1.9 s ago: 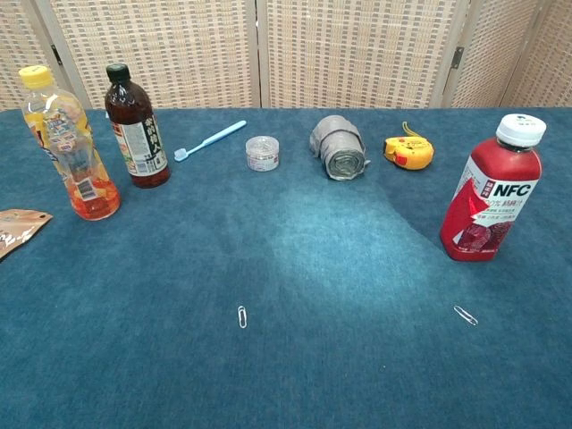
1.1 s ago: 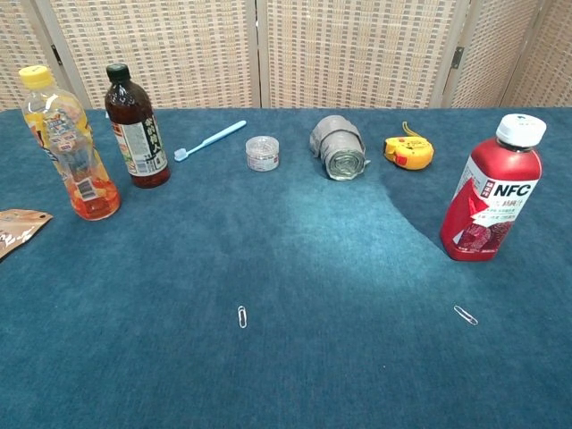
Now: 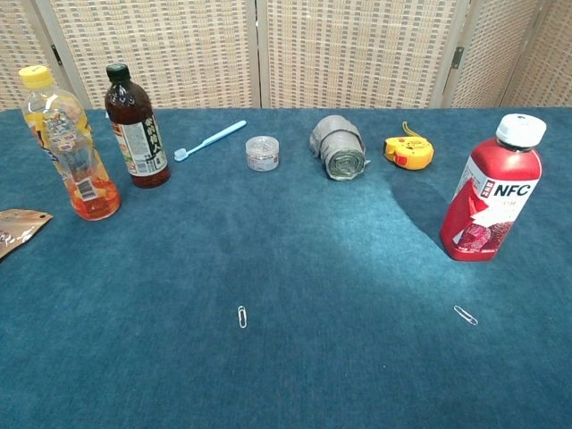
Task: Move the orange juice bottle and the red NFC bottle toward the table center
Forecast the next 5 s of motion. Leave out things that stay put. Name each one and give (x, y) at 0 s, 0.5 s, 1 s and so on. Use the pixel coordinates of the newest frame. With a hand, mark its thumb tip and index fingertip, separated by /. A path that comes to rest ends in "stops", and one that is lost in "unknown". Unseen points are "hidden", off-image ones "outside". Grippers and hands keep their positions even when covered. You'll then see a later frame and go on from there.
orange juice bottle with yellow cap: (70, 147) (70, 147) (70, 147) (70, 147) (70, 147) (74, 149) (97, 146) (121, 140) (150, 133) (179, 135) (199, 134)
left robot hand: outside outside (23, 189)/(25, 121) (56, 181)/(51, 119) (82, 173)/(71, 118) (93, 172)/(79, 122) (117, 164)/(102, 113) (143, 156)/(127, 105) (172, 147)/(156, 98) (202, 152)/(186, 102) (221, 150)/(206, 101)

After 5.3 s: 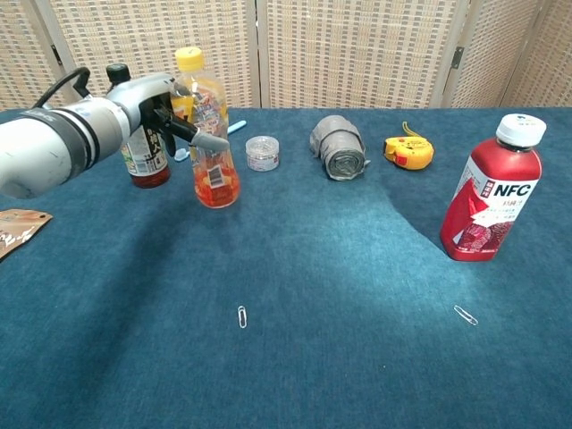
orange juice bottle with yellow cap: (206, 131) (216, 128) (225, 128) (233, 130) (232, 130) (226, 130) stops
left robot hand: (227, 146)/(213, 99) (238, 142)/(223, 98) (247, 141)/(231, 97) (253, 146)/(239, 101) (250, 144)/(235, 93) (238, 136)/(222, 76) (219, 133)/(201, 68) (183, 142)/(170, 71) (143, 155)/(135, 77) (64, 168)/(69, 81) outside

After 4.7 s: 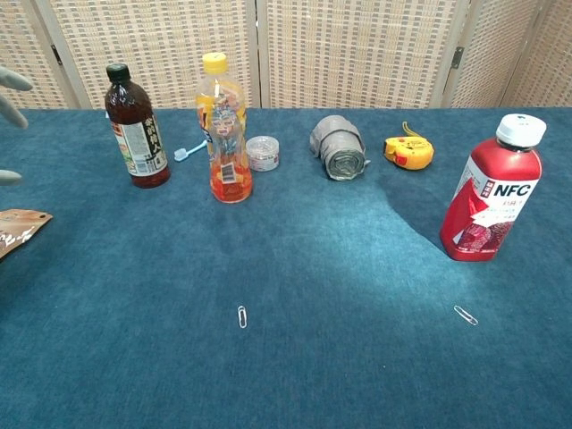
red NFC bottle with white cap: (493, 189) (493, 189) (493, 189) (493, 189) (493, 192) (475, 168) (420, 150) (375, 147) (352, 150) (339, 156) (333, 160)
right robot hand: outside outside outside (505, 203)/(479, 136) (480, 211)/(461, 161) (456, 188)/(442, 145) (403, 167)/(393, 129) (359, 164)/(353, 125) (335, 166)/(330, 129) (322, 172)/(315, 138) (318, 178)/(308, 142)

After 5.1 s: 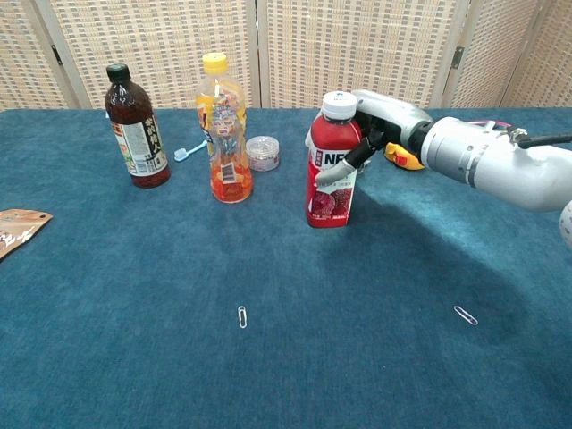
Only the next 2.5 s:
right robot hand: (317, 180)/(307, 142) (326, 175)/(306, 102) (342, 164)/(313, 82) (443, 147)/(396, 69) outside outside

